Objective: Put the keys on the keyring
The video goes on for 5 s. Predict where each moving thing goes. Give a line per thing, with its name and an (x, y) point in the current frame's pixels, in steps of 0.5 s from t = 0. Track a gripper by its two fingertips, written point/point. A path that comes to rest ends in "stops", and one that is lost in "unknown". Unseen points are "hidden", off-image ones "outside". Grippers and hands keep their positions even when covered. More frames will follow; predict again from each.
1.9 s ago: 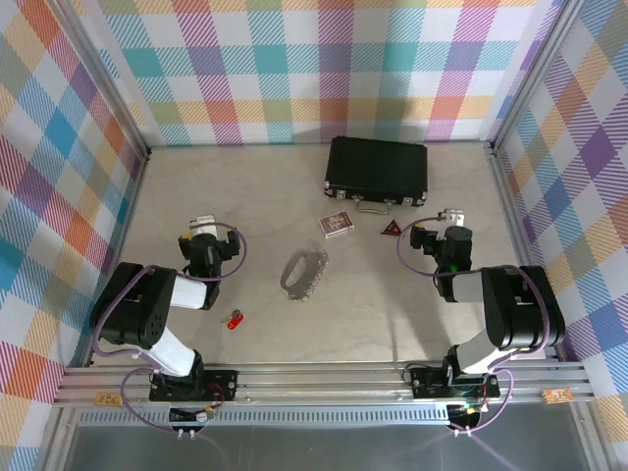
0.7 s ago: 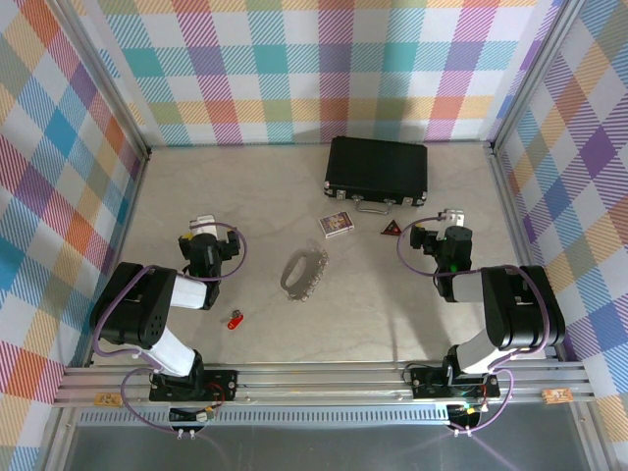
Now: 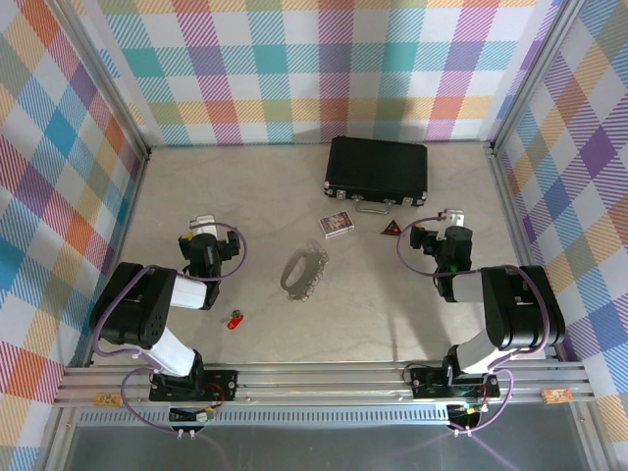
robot's left gripper: (192, 234)/(226, 229) (192, 234)/(226, 229) (192, 234)/(226, 229) (188, 224)/(223, 219) (206, 220)/(238, 211) (241, 243)/(271, 237) (255, 260)/(286, 259) (260, 265)/(287, 263) (270, 281)/(289, 282) (272, 290)/(285, 292) (274, 296)/(287, 298)
robot's right gripper: (421, 226)/(454, 229) (421, 226)/(454, 229) (421, 226)/(454, 229) (424, 218)/(458, 220) (410, 210)/(446, 213) (366, 236)/(397, 231) (345, 246)/(374, 239) (332, 259)/(359, 253) (338, 272)/(364, 267) (335, 275)/(359, 272) (336, 277)/(360, 274)

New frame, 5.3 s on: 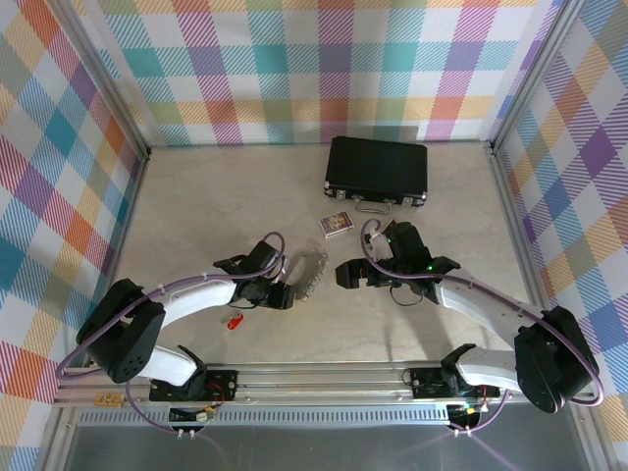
metal keyring holder with small rings: (304, 273) (304, 273) (304, 273) (304, 273) (304, 273) (304, 273) (305, 271) (306, 270) (307, 292) (316, 297) (323, 294)
robot's left gripper: (276, 298)/(290, 300) (280, 293)/(292, 295) (282, 293)/(294, 295) (284, 294)/(295, 297) (286, 295)/(294, 297) (288, 296)/(293, 298) (289, 296)/(292, 297) (291, 290)/(292, 290) (302, 279)/(302, 279) (317, 284)/(317, 285) (320, 287)/(320, 287)
robot's right gripper: (336, 276)/(360, 273) (336, 276)/(360, 273) (336, 275)/(360, 272) (337, 274)/(361, 271) (338, 274)/(361, 270) (338, 274)/(362, 270) (338, 274)/(362, 270) (339, 274)/(362, 270) (341, 270)/(358, 256) (346, 285)/(351, 262) (350, 297)/(348, 271)

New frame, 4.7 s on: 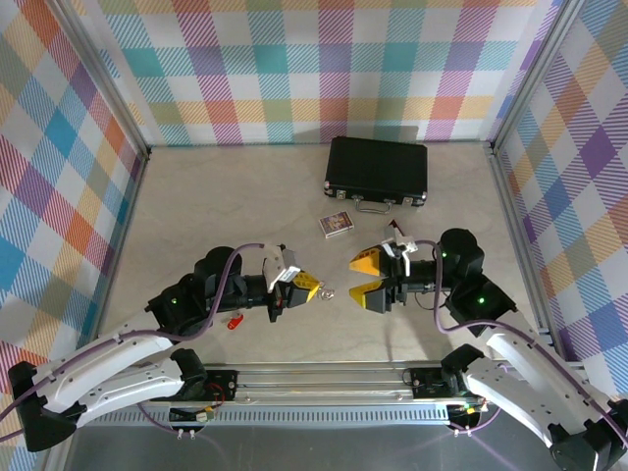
metal keyring holder with small rings: (322, 291) (324, 296) (331, 319) (325, 306) (329, 302) (331, 303) (333, 297) (337, 301) (338, 305) (338, 302) (338, 299)
robot's left gripper: (318, 285)/(318, 286) (321, 289)/(321, 290) (324, 296)/(324, 297) (325, 296)/(325, 297) (326, 297)/(326, 297) (319, 289)/(320, 303) (324, 283)/(325, 297) (334, 278)/(334, 290) (339, 282)/(339, 284) stops
robot's right gripper: (350, 291)/(350, 267) (345, 298)/(342, 277) (334, 304)/(333, 291) (332, 302)/(331, 293) (329, 301)/(329, 296) (333, 300)/(333, 300) (340, 288)/(340, 288) stops

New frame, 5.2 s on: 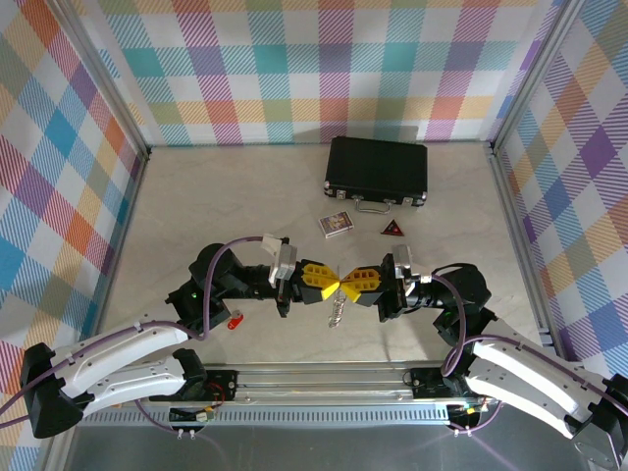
metal keyring holder with small rings: (338, 298) (338, 302) (335, 303) (329, 306) (329, 307) (328, 308) (328, 309) (329, 309) (328, 302) stops
robot's left gripper: (339, 281)/(339, 283) (338, 284)/(338, 284) (331, 288)/(331, 288) (327, 291)/(328, 292) (328, 291)/(328, 292) (328, 291)/(328, 292) (323, 280)/(324, 299) (322, 279)/(323, 295) (327, 280)/(328, 292) (328, 287)/(328, 289) (329, 288)/(329, 289)
robot's right gripper: (342, 284)/(342, 284) (341, 288)/(341, 282) (346, 295)/(346, 275) (337, 297)/(337, 285) (334, 298)/(334, 288) (329, 298)/(329, 297) (329, 294)/(329, 294) (334, 296)/(334, 296) (332, 292)/(332, 292) stops

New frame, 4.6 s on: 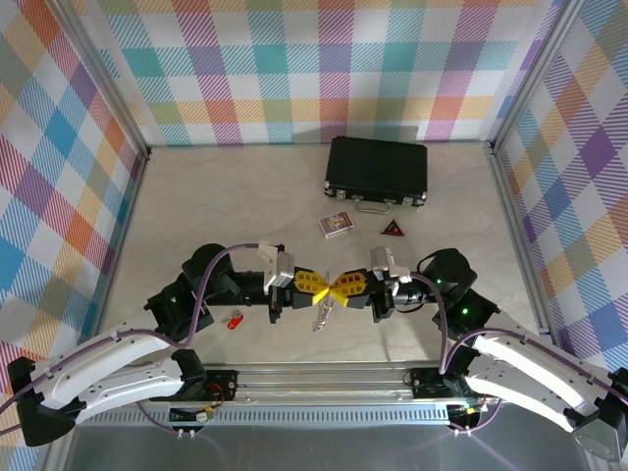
metal keyring holder with small rings: (325, 302) (328, 303) (332, 303) (324, 289) (310, 261) (281, 235) (270, 229) (269, 231) (262, 231) stops
robot's left gripper: (328, 288)/(328, 288) (329, 288)/(329, 289) (327, 288)/(327, 288) (318, 276)/(318, 277) (297, 234)/(298, 235) (280, 219)/(280, 220) (266, 214)/(266, 214) (254, 211)/(255, 211) (249, 211)/(250, 211) (246, 213)/(247, 213) (246, 215)/(246, 215)
robot's right gripper: (331, 291)/(331, 291) (330, 291)/(330, 291) (335, 301)/(333, 280) (341, 292)/(346, 269) (326, 288)/(334, 273) (294, 307)/(304, 296) (255, 311)/(262, 298) (243, 320)/(247, 307) (245, 326)/(248, 314) (242, 323)/(245, 314) (243, 320)/(244, 314)

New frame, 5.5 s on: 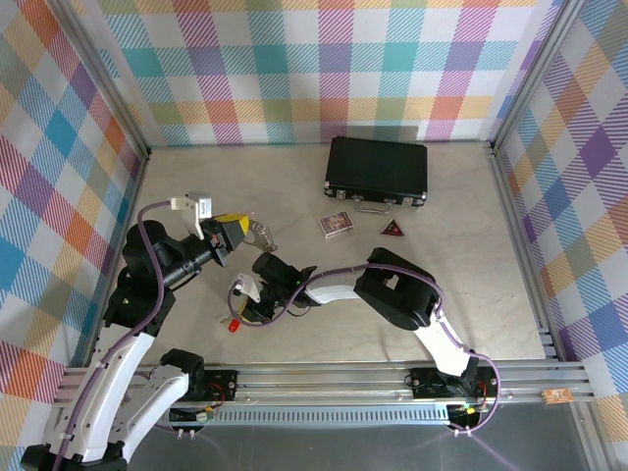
metal keyring holder with small rings: (259, 235) (258, 239) (257, 245) (259, 248) (260, 249) (260, 249) (262, 249) stops
key with red tag: (234, 322) (242, 321) (265, 320) (293, 321) (314, 324) (318, 325) stops
robot's left gripper: (245, 217)/(246, 217) (245, 219)/(246, 220) (246, 220)/(246, 220) (246, 225)/(246, 225) (246, 228)/(246, 229) (247, 230)/(247, 231) (249, 232)/(249, 232) stops
robot's right gripper: (242, 316)/(242, 316) (254, 322)/(254, 322) (270, 318)/(270, 318) (301, 320)/(301, 320) (323, 316)/(323, 316) (330, 317)/(337, 313) (331, 305)/(344, 297) (325, 318)/(339, 306) (320, 318)/(331, 309) (316, 324)/(327, 315) (312, 324)/(323, 315)

